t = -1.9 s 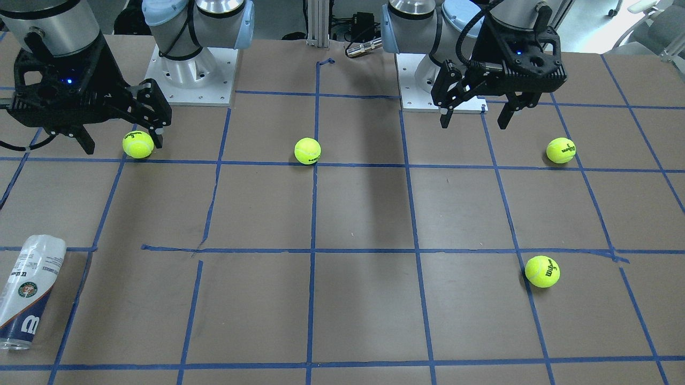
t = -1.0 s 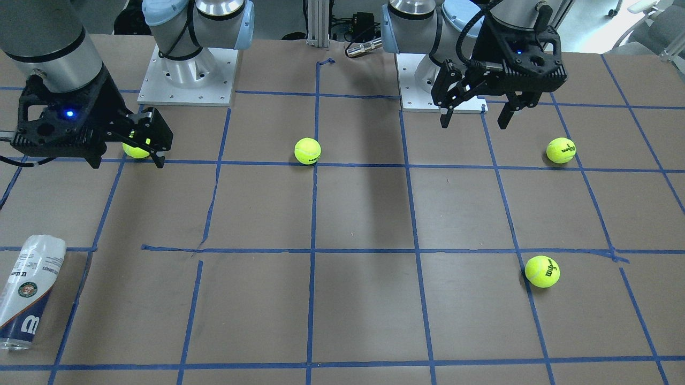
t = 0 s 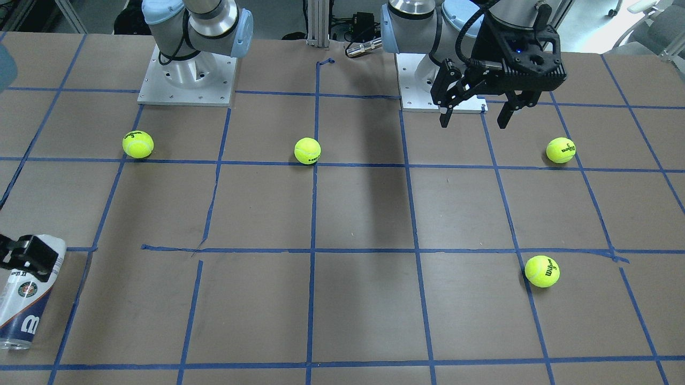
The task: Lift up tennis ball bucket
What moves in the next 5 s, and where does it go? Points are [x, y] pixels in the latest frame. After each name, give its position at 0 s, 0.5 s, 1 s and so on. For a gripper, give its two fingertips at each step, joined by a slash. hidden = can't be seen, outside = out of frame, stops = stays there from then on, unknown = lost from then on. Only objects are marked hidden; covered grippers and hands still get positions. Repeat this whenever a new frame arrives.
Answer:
clear Wilson tennis ball can: [30, 291] [30, 291] [30, 291] [29, 291] [28, 292] [30, 291] [33, 291] [34, 292] [35, 293] [44, 285] [52, 276]
robot's right gripper: [45, 274]/outside [10, 329]/outside [18, 342]/outside [25, 340]/outside [27, 342]/outside [33, 340]/outside [35, 338]/outside [34, 335]/outside [39, 335]/[1, 336] [32, 340]/outside [73, 314]/[31, 328]

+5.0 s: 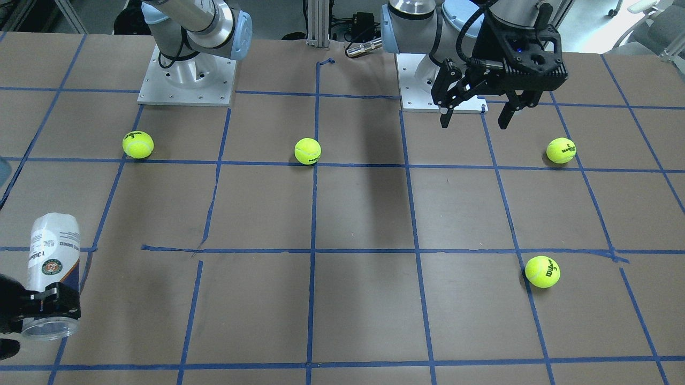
clear Wilson tennis ball can: [52, 276] [102, 274] [159, 273] [217, 270] [265, 261] [303, 261] [322, 257] [333, 251] [339, 250] stops
robot's left gripper: [500, 122]/[444, 124] [500, 121]/[444, 123] [500, 122]/[444, 124] [498, 124]/[442, 126] [499, 123]/[443, 125] [502, 122]/[446, 124] [502, 123]/[446, 125] [502, 121]/[446, 123] [501, 122]/[446, 124] [485, 141]/[432, 140] [448, 190]/[406, 190]
robot's right gripper: [73, 314]/[31, 328] [138, 301]/[98, 326] [214, 282]/[183, 314] [272, 267]/[255, 301] [313, 248]/[308, 281] [348, 244]/[348, 275] [364, 243]/[365, 272] [378, 230]/[375, 266] [368, 239]/[366, 277] [327, 254]/[315, 297] [274, 236]/[248, 280]

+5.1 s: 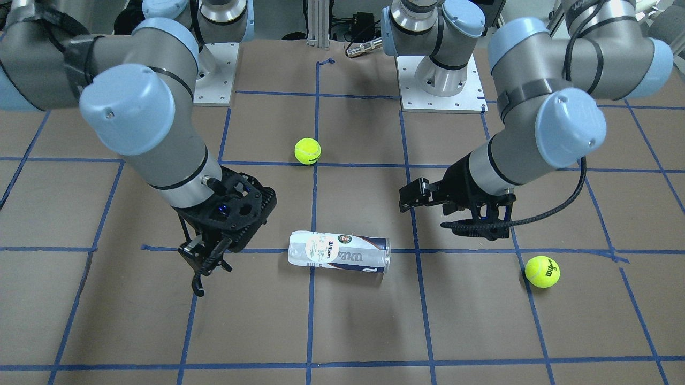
clear Wilson tennis ball can: [339, 251] [339, 251] [339, 251] [336, 250] [332, 249] [334, 246] [352, 239] [370, 233] [374, 268] [372, 290] [369, 292]
robot's left gripper: [441, 202]/[401, 203] [416, 230]/[381, 232] [400, 238]/[369, 241] [393, 242]/[364, 242] [372, 240]/[361, 240] [362, 234]/[356, 234] [352, 214]/[350, 214] [369, 208]/[366, 208] [370, 252]/[367, 252] [358, 274]/[356, 274] [348, 268]/[346, 267]
robot's right gripper: [262, 224]/[231, 267] [218, 179]/[167, 212] [151, 155]/[86, 171] [127, 147]/[60, 157] [156, 136]/[92, 140] [174, 133]/[111, 132] [175, 136]/[113, 135] [174, 136]/[112, 135] [167, 136]/[104, 134] stops

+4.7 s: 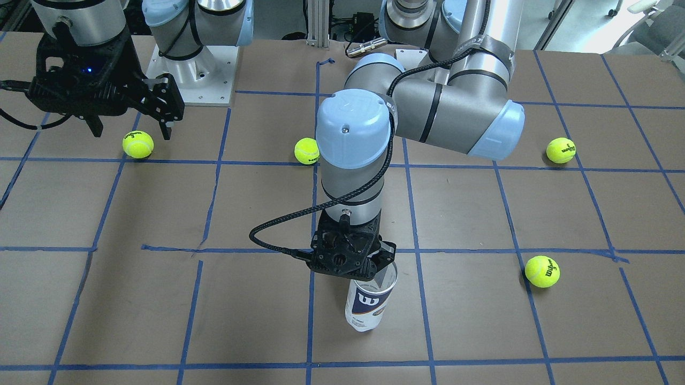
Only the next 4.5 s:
robot's left gripper: [354, 274]/[351, 273] [350, 264]/[344, 263] [370, 259]/[325, 253] [387, 222]/[330, 216] [445, 139]/[386, 139] [508, 121]/[449, 120] [519, 117]/[460, 115] [514, 105]/[457, 108] stops

